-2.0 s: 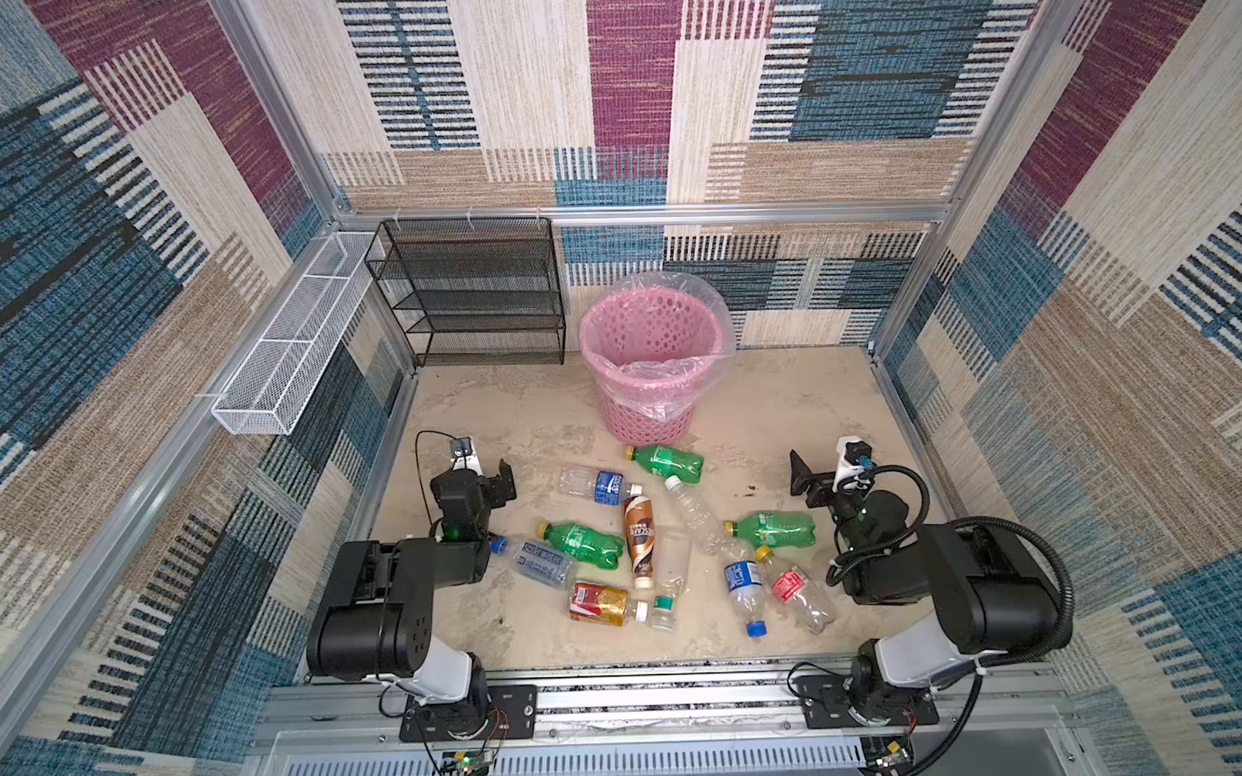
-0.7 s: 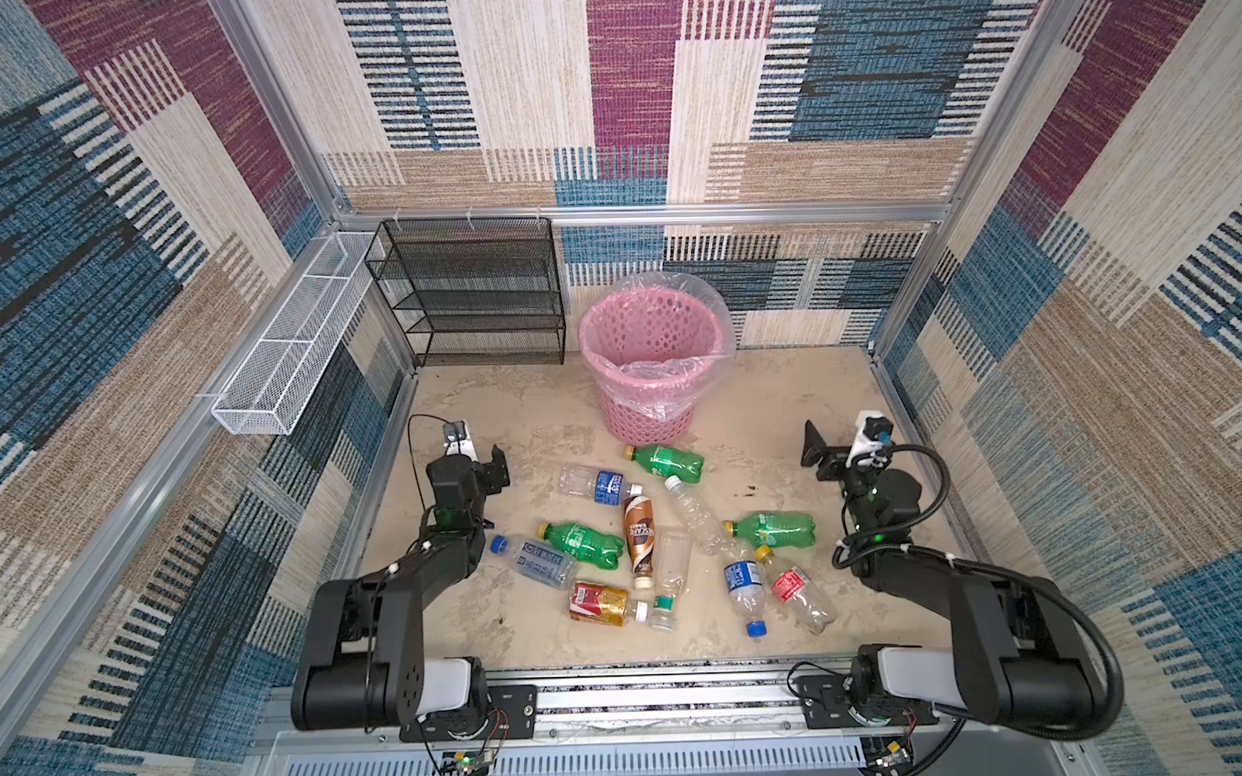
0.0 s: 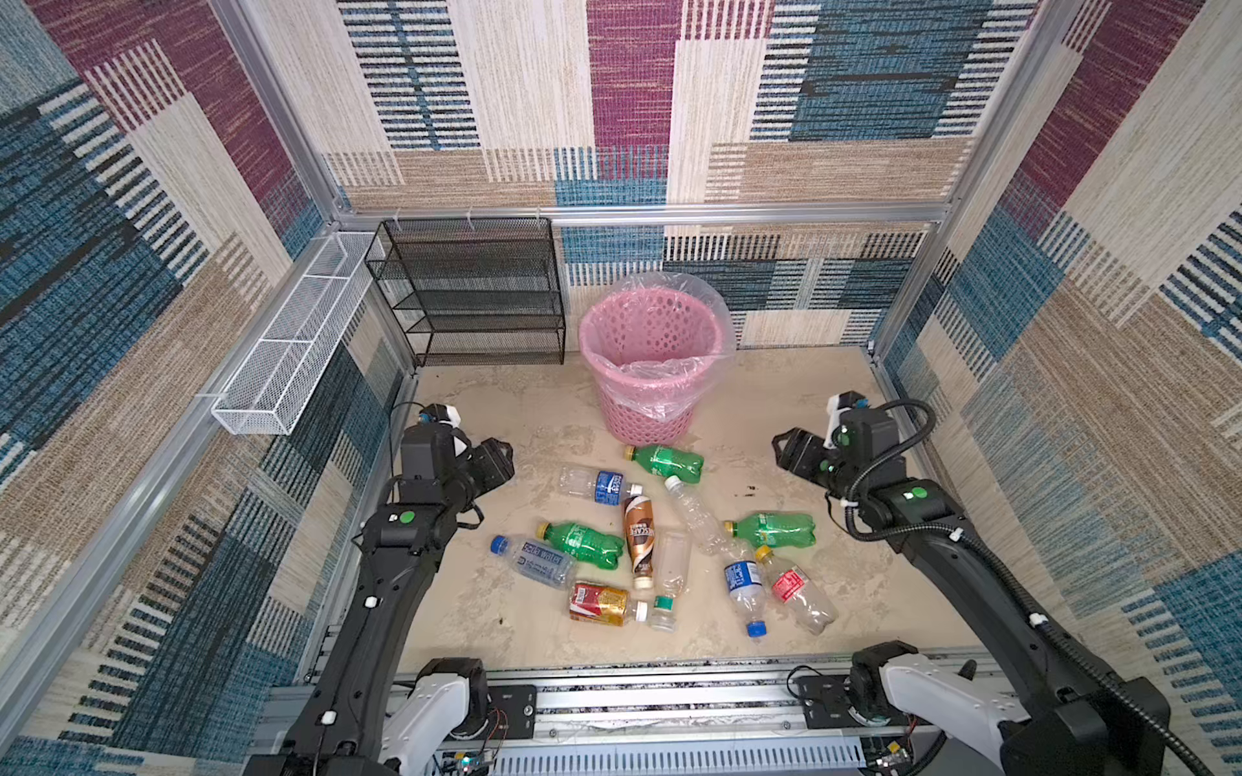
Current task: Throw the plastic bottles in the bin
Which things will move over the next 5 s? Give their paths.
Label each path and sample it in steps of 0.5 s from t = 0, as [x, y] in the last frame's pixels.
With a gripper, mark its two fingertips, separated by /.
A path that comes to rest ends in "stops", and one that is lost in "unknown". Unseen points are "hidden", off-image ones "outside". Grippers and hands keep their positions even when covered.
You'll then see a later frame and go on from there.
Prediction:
clear bottle with green label: [670, 576] [670, 576] [670, 576] [670, 578] [673, 567] [676, 557] [667, 488] [652, 400] hidden hidden hidden
left gripper: [493, 438]/[512, 448] [506, 483]/[530, 499] [505, 489]/[528, 504] [506, 491]/[530, 504] [507, 489]/[531, 503] [508, 487]/[533, 501] [507, 485]/[533, 498] [504, 481]/[532, 493] [506, 490]/[533, 504] [512, 508]/[536, 526] [522, 528]/[545, 553]
right gripper: [794, 429]/[772, 440] [706, 520]/[687, 543] [666, 533]/[652, 565] [666, 549]/[650, 568] [676, 537]/[656, 553] [686, 524]/[662, 537] [699, 462]/[674, 468] [715, 384]/[692, 380] [714, 388]/[690, 386] [701, 446]/[675, 454] [699, 466]/[670, 475]

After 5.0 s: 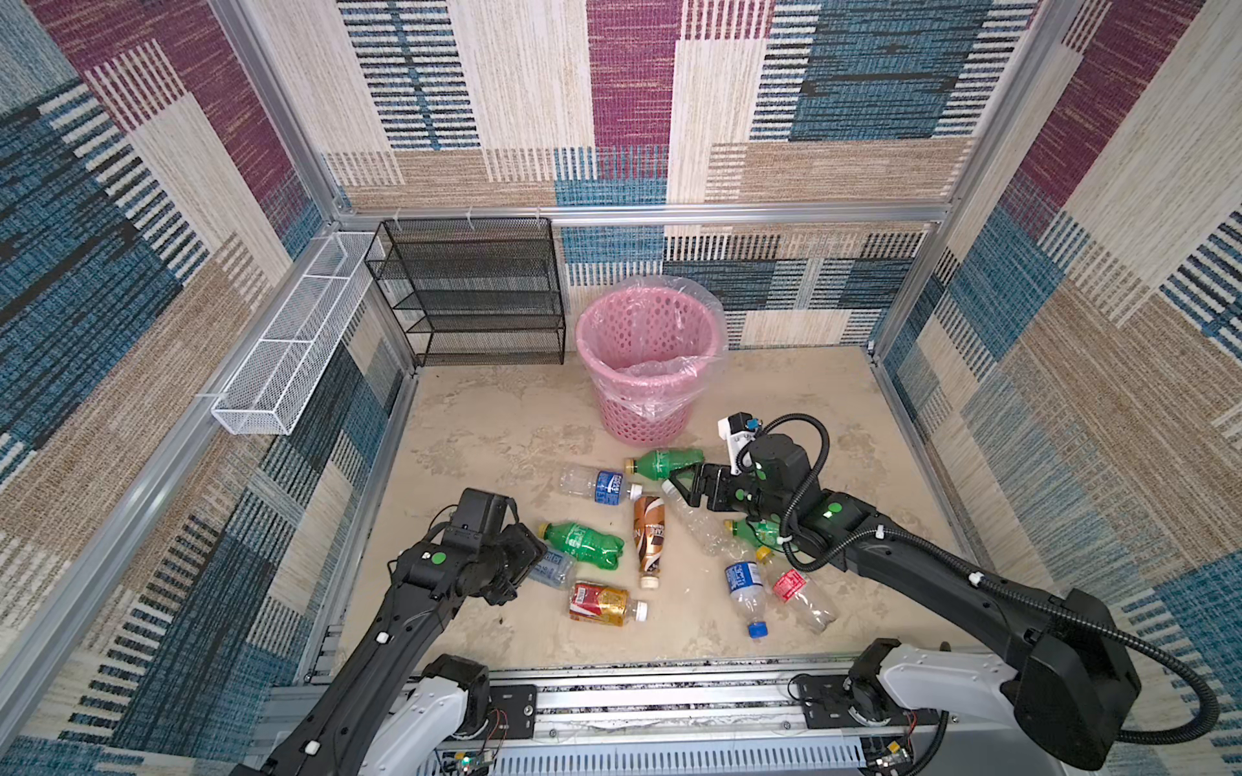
clear bottle with blue cap: [536, 561] [536, 561] [536, 561] [536, 561] [534, 565] [536, 541] [539, 517] [602, 303] hidden hidden hidden
left gripper: [522, 528]/[545, 553] [538, 537]/[520, 588] [543, 537]/[518, 592] [543, 541]/[518, 592] [543, 547]/[520, 588] [550, 526]/[525, 565] [556, 505]/[529, 542] [609, 283]/[623, 307] [561, 267]/[581, 268] [544, 374]/[576, 374] [545, 451]/[573, 457]
right gripper: [699, 466]/[670, 475] [697, 466]/[668, 475] [695, 468]/[666, 479] [693, 466]/[664, 477] [693, 466]/[662, 477] [699, 468]/[668, 478] [705, 471]/[674, 479] [737, 475]/[706, 473] [750, 474]/[719, 472] [750, 481]/[721, 487] [745, 501]/[718, 516]

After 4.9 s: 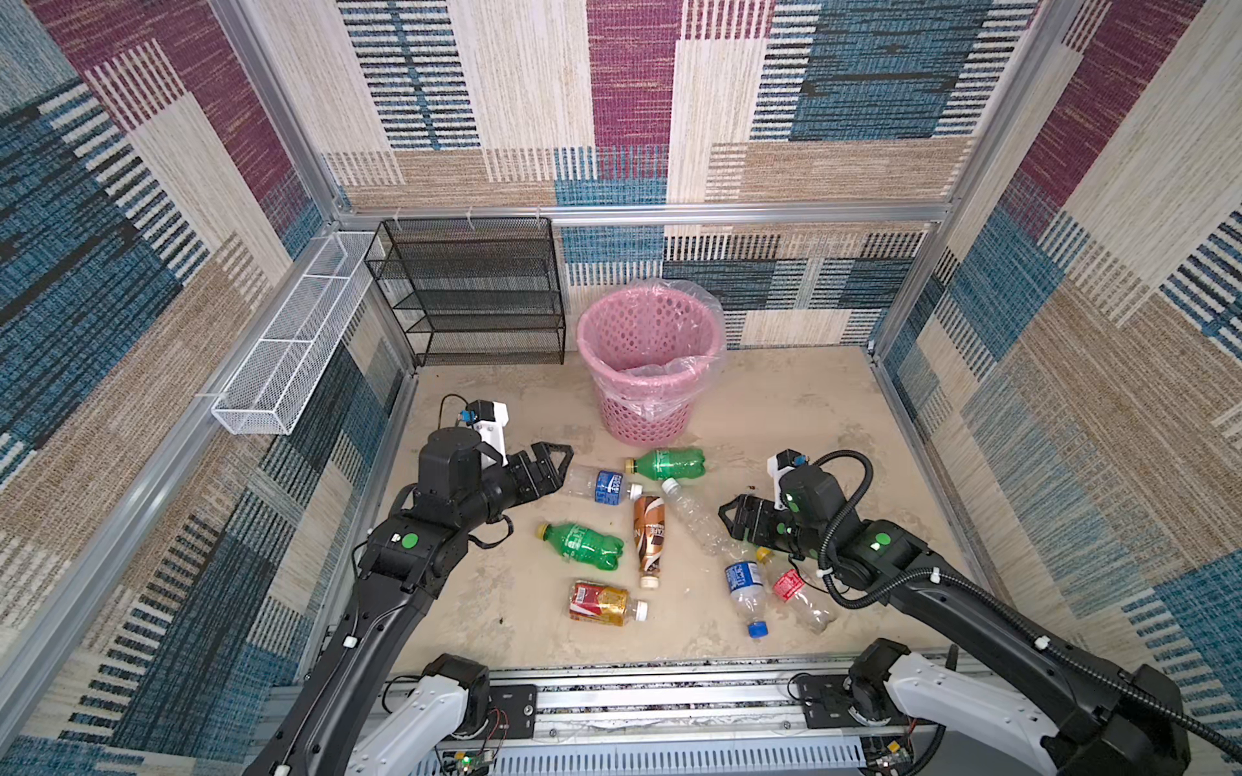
blue-label bottle with blue cap: [745, 586] [745, 586] [745, 586] [742, 587] [739, 588] [737, 588] [739, 570] [733, 525] [701, 394] [642, 328] [654, 353]
left gripper: [545, 444]/[572, 450] [543, 477]/[574, 487] [549, 471]/[580, 483] [552, 469]/[583, 481] [555, 466]/[586, 479] [555, 466]/[586, 479] [555, 466]/[586, 479] [555, 465]/[586, 478] [552, 459]/[585, 471] [543, 452]/[576, 462] [547, 462]/[578, 475]
right gripper: [745, 497]/[718, 510] [743, 516]/[720, 537] [743, 533]/[724, 559] [746, 548]/[723, 568] [749, 563]/[722, 578] [749, 568]/[724, 582] [750, 553]/[725, 565] [745, 509]/[719, 521] [714, 379]/[683, 388] [712, 244]/[679, 244] [745, 388]/[724, 400]

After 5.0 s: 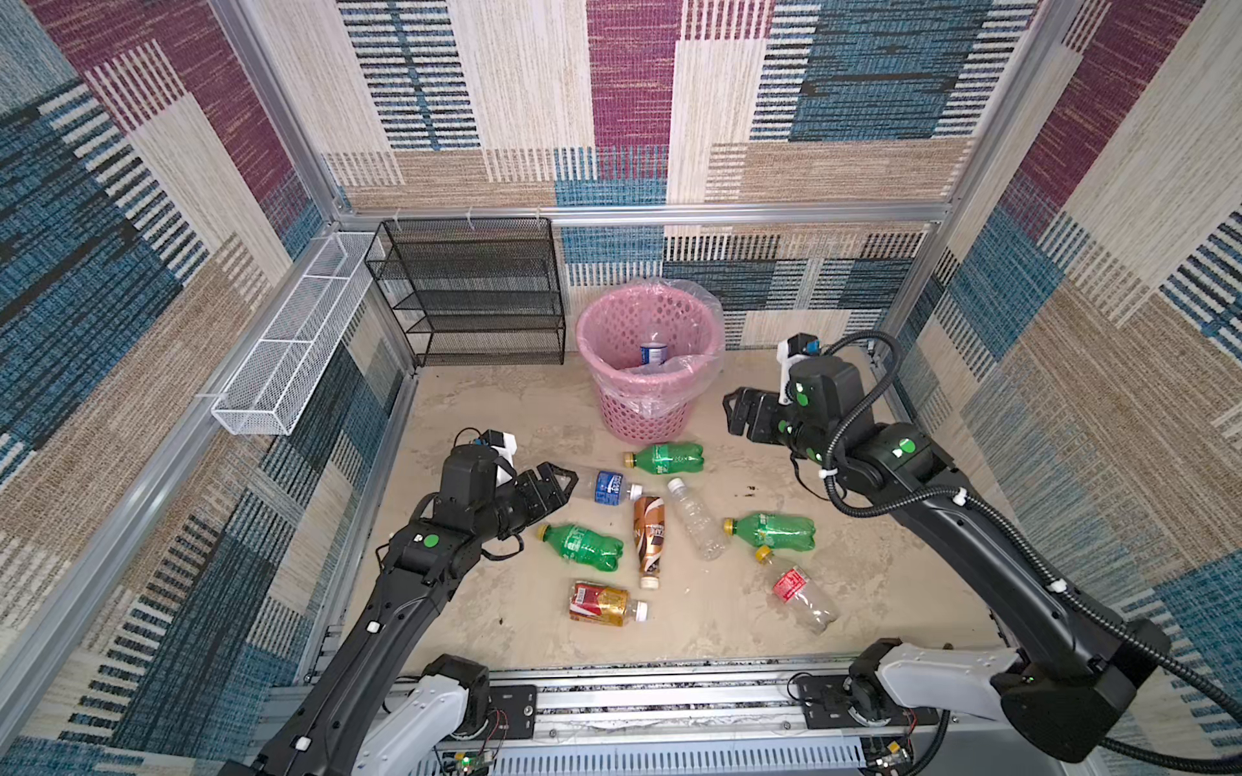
red-label bottle with yellow cap: [796, 592] [796, 592] [796, 592] [796, 592] [790, 598] [782, 604] [769, 607] [759, 609] [756, 607] [752, 592] [746, 553]
right gripper: [745, 388]/[724, 400] [747, 454]/[730, 471] [751, 501]/[734, 524] [769, 530]/[751, 559] [778, 551]/[759, 580] [778, 562]/[757, 590] [770, 576]/[746, 602] [764, 586]/[736, 609] [762, 589]/[734, 607] [760, 576]/[733, 590] [756, 539]/[729, 553]

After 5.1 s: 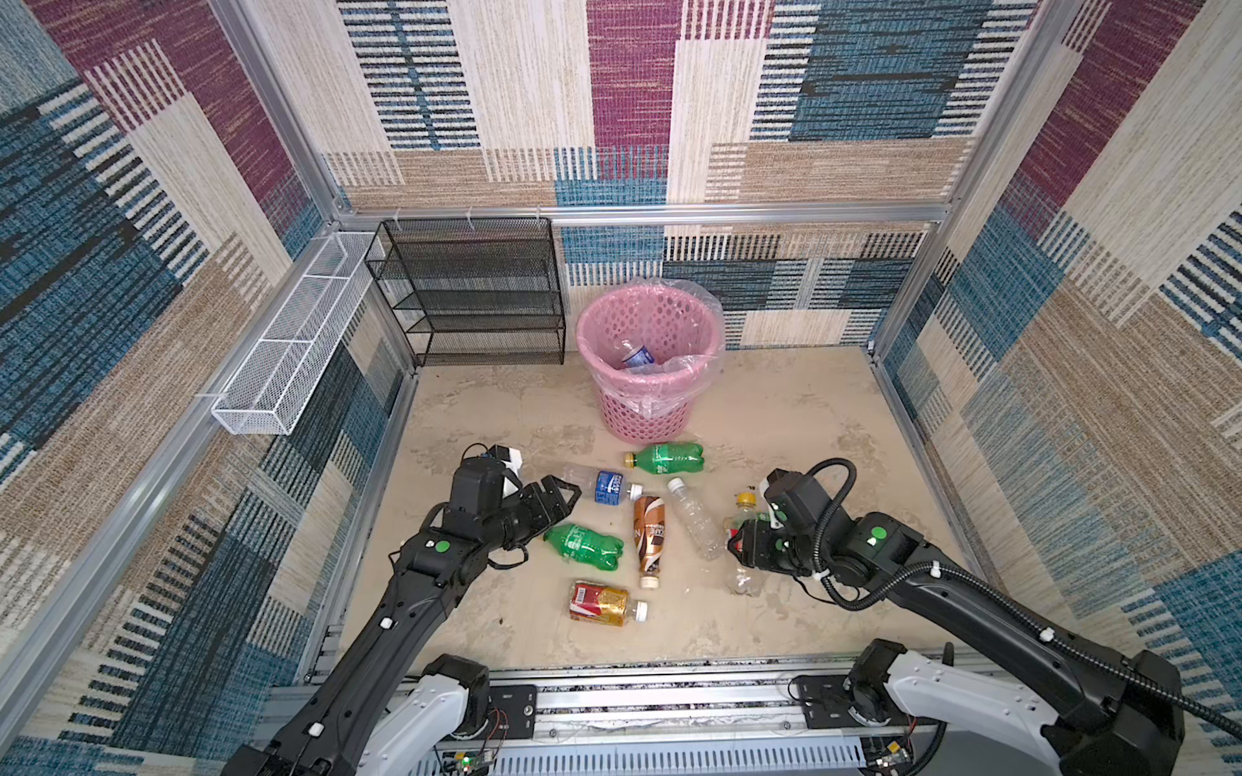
red-label bottle with yellow cap: [745, 545] [697, 314] [640, 341] [625, 349] stops
left gripper: [551, 475]/[582, 489] [549, 466]/[580, 479] [540, 469]/[572, 481] [541, 481]/[572, 495] [541, 512]/[570, 529] [544, 518]/[573, 537] [573, 529]/[588, 559] [597, 554]/[597, 595] [587, 582]/[589, 623] [586, 592]/[589, 634] [591, 589]/[594, 633]
right gripper: [755, 532]/[728, 545] [708, 303]/[679, 312] [739, 293]/[708, 291] [732, 405]/[710, 419] [722, 439]/[699, 454] [718, 453]/[695, 469] [718, 454]/[695, 469] [720, 455]/[697, 470] [726, 458]/[702, 472] stops

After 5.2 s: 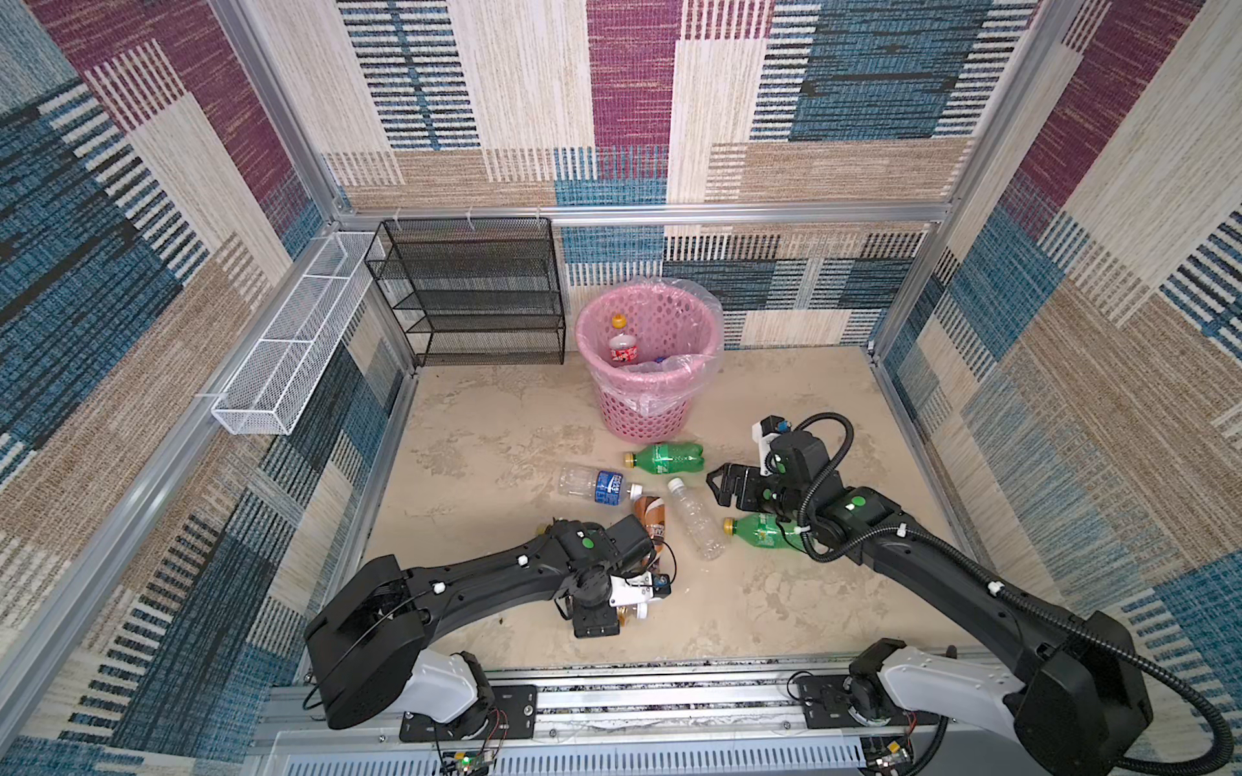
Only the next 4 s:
amber bottle with red and gold label: [605, 603] [605, 603] [605, 603] [607, 601] [601, 578] [638, 483] [687, 372] [691, 336] [667, 349]
left gripper: [594, 588]/[596, 632] [594, 589]/[596, 630] [594, 590]/[596, 628] [593, 587]/[596, 623] [587, 569]/[599, 609] [600, 456]/[621, 471] [618, 320]/[649, 302] [604, 323]/[635, 294] [568, 419]/[594, 392]
right gripper: [728, 464]/[704, 477] [730, 464]/[706, 477] [730, 464]/[706, 477] [730, 464]/[706, 476] [730, 462]/[706, 475] [735, 461]/[712, 475] [742, 460]/[719, 474] [748, 438]/[726, 452] [754, 401]/[734, 416]

